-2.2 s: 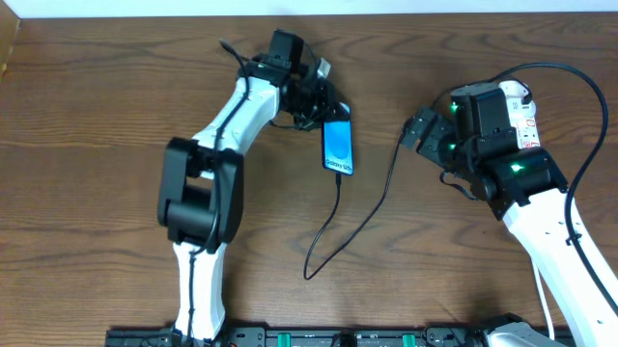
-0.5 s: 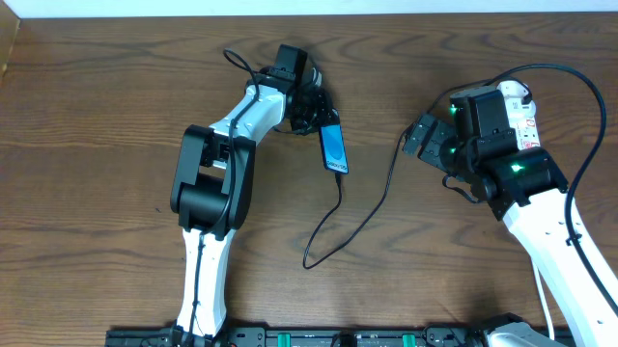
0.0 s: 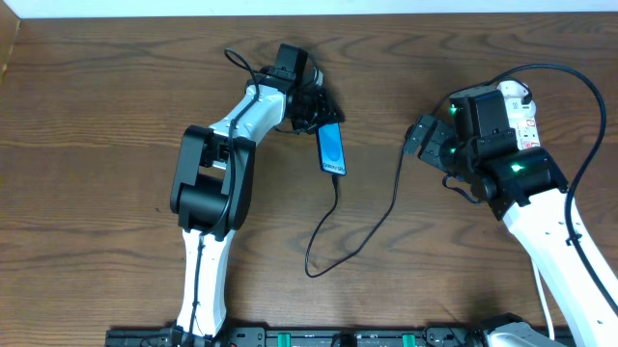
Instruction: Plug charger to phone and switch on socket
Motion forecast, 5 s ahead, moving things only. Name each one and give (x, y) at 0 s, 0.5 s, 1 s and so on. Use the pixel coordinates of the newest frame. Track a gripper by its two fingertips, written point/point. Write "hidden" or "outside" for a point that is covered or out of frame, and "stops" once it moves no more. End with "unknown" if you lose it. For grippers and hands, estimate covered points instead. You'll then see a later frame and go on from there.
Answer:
black charger cable: (395, 191) (403, 194) (414, 197) stops
robot's left gripper: (331, 124)/(340, 119) (321, 130)/(347, 118) (298, 133)/(329, 122) (274, 135)/(306, 127) (251, 107)/(289, 104) (232, 106)/(276, 102) (226, 104)/(273, 100) stops
robot's right gripper: (410, 132)/(454, 155) (410, 132)/(454, 155) (410, 132)/(454, 155) (410, 133)/(454, 155) (410, 133)/(454, 156) (411, 136)/(455, 158) (406, 132)/(451, 150) (473, 100)/(516, 117) (509, 110)/(546, 128) (506, 109)/(540, 123) (505, 105)/(539, 116)

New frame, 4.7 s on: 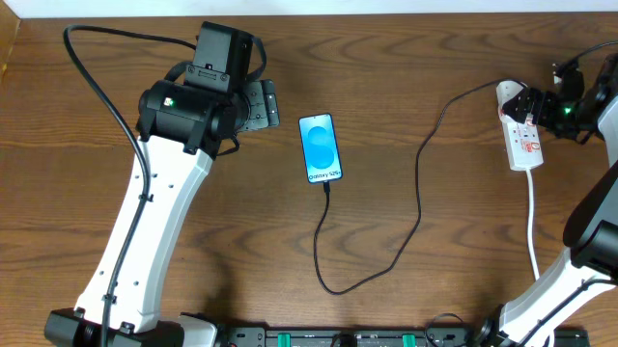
robot's left gripper: (226, 105)/(273, 100) (226, 105)/(272, 100) (226, 105)/(272, 100) (226, 105)/(273, 100) (226, 105)/(273, 100) (226, 105)/(273, 100) (226, 105)/(273, 100) (226, 105)/(273, 100) (225, 105)/(272, 100) (225, 107)/(272, 103) (231, 89)/(279, 85)
robot's right gripper: (506, 106)/(541, 119) (501, 109)/(534, 121) (496, 107)/(530, 119) (495, 105)/(528, 117) (495, 105)/(527, 119) (471, 116)/(497, 135) (480, 123)/(510, 146) (531, 120)/(574, 149) (540, 118)/(584, 148) stops

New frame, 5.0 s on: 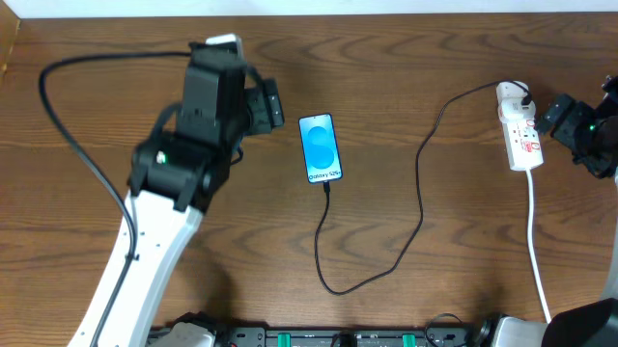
robot's left gripper: (231, 89)/(279, 85) (201, 117)/(249, 117) (145, 171)/(194, 166) (163, 190)/(206, 184) (168, 198)/(210, 191) stops
robot's right gripper: (540, 118)/(585, 148) (541, 118)/(585, 149) (541, 118)/(585, 149) (541, 118)/(585, 149) (541, 118)/(585, 149) (541, 118)/(585, 149) (541, 118)/(585, 149) (541, 118)/(585, 149) (534, 90)/(581, 115) (484, 153)/(532, 166) (481, 188)/(529, 201)

